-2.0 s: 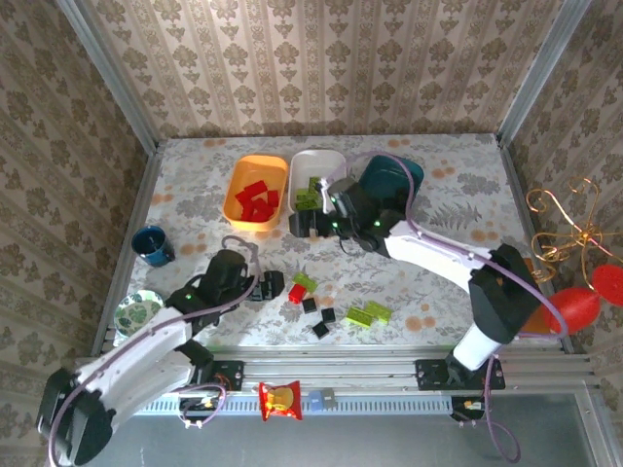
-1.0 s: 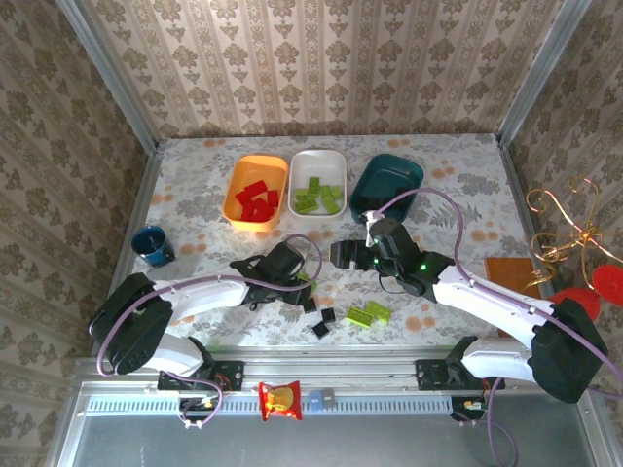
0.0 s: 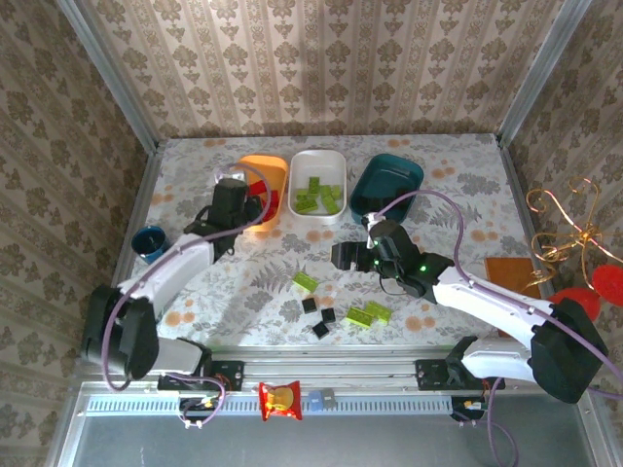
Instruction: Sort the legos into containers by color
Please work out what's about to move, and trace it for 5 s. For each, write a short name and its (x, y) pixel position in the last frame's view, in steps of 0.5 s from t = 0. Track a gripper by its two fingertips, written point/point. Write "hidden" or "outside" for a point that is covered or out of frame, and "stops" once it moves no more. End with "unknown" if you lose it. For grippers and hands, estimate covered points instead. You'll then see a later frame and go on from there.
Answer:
green lego brick: (305, 282) (305, 282) (305, 282) (305, 282) hidden (306, 202) stops
black lego brick: (309, 306) (309, 306) (309, 306) (309, 306) (309, 306) (309, 306) hidden hidden (333, 236) (353, 263) (368, 282)
robot's left gripper: (244, 203)/(254, 202) (236, 190)/(257, 186) (229, 204)/(262, 198) (222, 244)/(254, 238) (227, 249)/(258, 244) (254, 267)/(286, 270) (281, 295)/(307, 306) (299, 299)/(319, 310) (303, 299)/(314, 305) (326, 237)/(343, 245) (295, 250)/(325, 262)
robot's right gripper: (335, 251)/(362, 249) (339, 267)/(366, 265) (302, 285)/(328, 272) (305, 288)/(321, 277) (308, 269)/(316, 264) (308, 197)/(319, 195) (313, 203)/(338, 198) (335, 225)/(361, 221) (344, 228)/(369, 224) (370, 240)/(399, 240) (358, 283)/(384, 279)

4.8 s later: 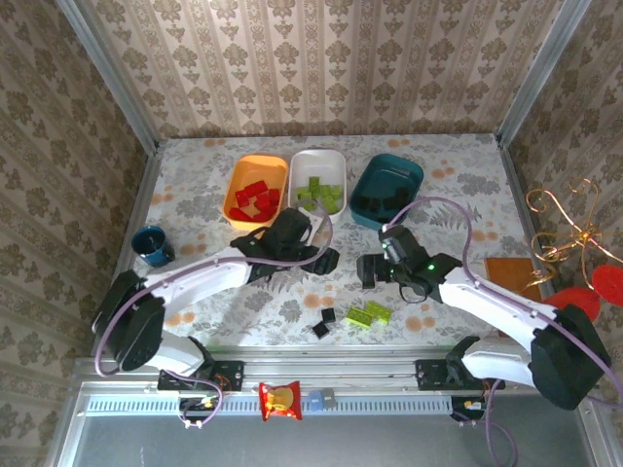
black lego brick: (368, 282) hidden hidden hidden hidden hidden (380, 204) stops
black lego brick: (328, 315) (328, 315) (328, 315) (328, 315) (328, 315) hidden hidden hidden hidden hidden (367, 200)
robot's left gripper: (307, 245)/(334, 256) (282, 257)/(313, 268) (270, 260)/(301, 268) (272, 268)/(302, 277) (304, 289)/(327, 304) (322, 303)/(340, 322) (322, 308)/(333, 321) (322, 289)/(329, 296) (358, 196)/(366, 201) (357, 187)/(377, 195) (285, 201)/(318, 211)
robot's right gripper: (363, 265)/(390, 263) (360, 286)/(382, 284) (362, 256)/(372, 255) (365, 191)/(388, 195) (364, 219)/(389, 221) (374, 230)/(400, 234) (378, 229)/(404, 233) (382, 230)/(408, 235) (389, 237)/(416, 243) (374, 258)/(400, 260) (327, 308)/(351, 294)

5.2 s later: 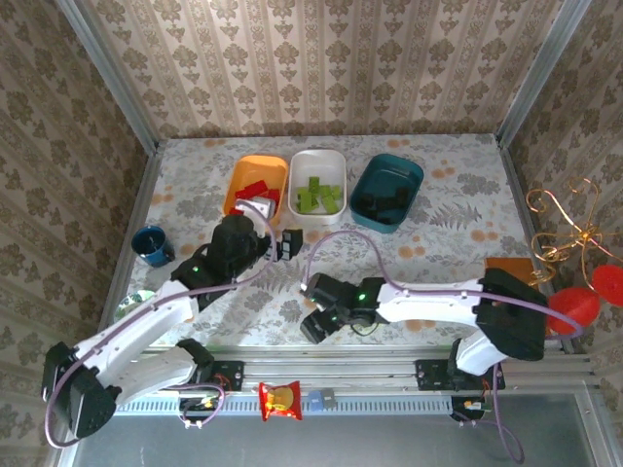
green lego brick: (359, 317) hidden (359, 317) (359, 317) (359, 317) hidden hidden hidden hidden hidden (458, 242)
green lego brick: hidden hidden (378, 311) (378, 311) (378, 311) (378, 311) (385, 304) (392, 296) stops
robot's left gripper: (263, 220)/(298, 229) (248, 232)/(284, 238) (253, 238)/(287, 245) (280, 255)/(311, 265) (314, 267)/(341, 284) (347, 290)/(368, 315) (347, 302)/(363, 325) (346, 299)/(357, 312) (332, 276)/(351, 295) (313, 264)/(339, 283) (296, 257)/(326, 273)
robot's right gripper: (310, 329)/(331, 310) (315, 332)/(325, 322) (345, 244)/(355, 242) (372, 195)/(391, 198) (373, 201)/(402, 206) (381, 221)/(411, 226) (383, 218)/(413, 224) (383, 218)/(414, 224) (383, 218)/(414, 225) (392, 247)/(421, 255) (383, 289)/(411, 291)

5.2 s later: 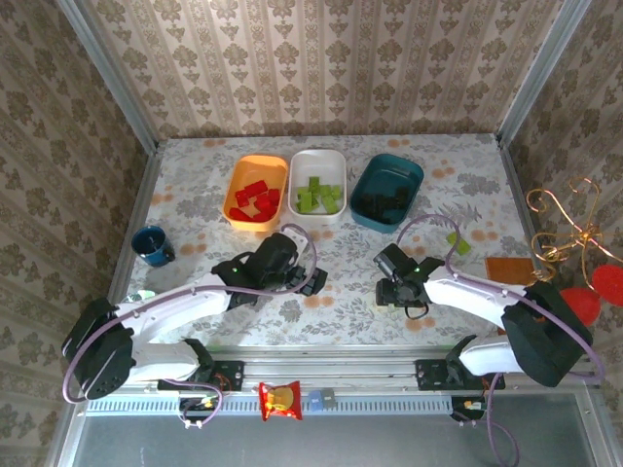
green lego brick: (458, 242) (458, 242) (458, 242) (458, 242) hidden (454, 244) (434, 250) (379, 272) (359, 272) (362, 272) hidden
green lego brick: (392, 296) (362, 247) hidden hidden (326, 189) (326, 189) (326, 189) (326, 189) (326, 189) (326, 189) hidden
robot's left gripper: (290, 258)/(321, 273) (276, 255)/(308, 267) (265, 260)/(298, 270) (262, 261)/(295, 271) (263, 263)/(295, 271) (259, 263)/(291, 271) (255, 262)/(288, 269) (255, 264)/(287, 271) stops
robot's right gripper: (384, 297)/(407, 297) (356, 258)/(367, 257) (310, 186)/(330, 187) (344, 199)/(372, 201) (430, 229)/(456, 243) (439, 225)/(463, 240) (420, 229)/(443, 244) (344, 260)/(370, 266) (343, 264)/(370, 256) (355, 276)/(371, 269) (330, 248)/(339, 245)

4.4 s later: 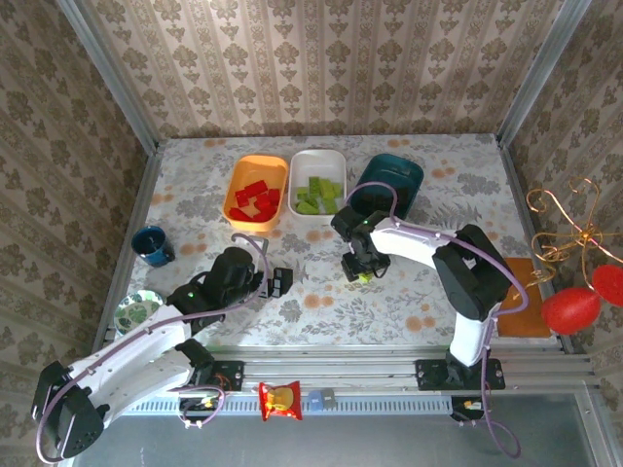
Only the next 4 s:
green lego brick: (362, 272) hidden hidden (326, 189) stops
robot's left gripper: (256, 264)/(288, 271) (254, 266)/(286, 272) (244, 258)/(278, 263) (230, 234)/(267, 237) (178, 220)/(214, 217) (183, 226)/(216, 225) (177, 225)/(212, 222) (186, 220)/(220, 219) (187, 221)/(221, 220)
robot's right gripper: (355, 275)/(375, 266) (340, 265)/(349, 262) (299, 183)/(323, 179) (340, 201)/(375, 196) (396, 218)/(435, 221) (431, 223)/(469, 231) (432, 220)/(467, 226) (426, 209)/(460, 213) (425, 209)/(459, 213)

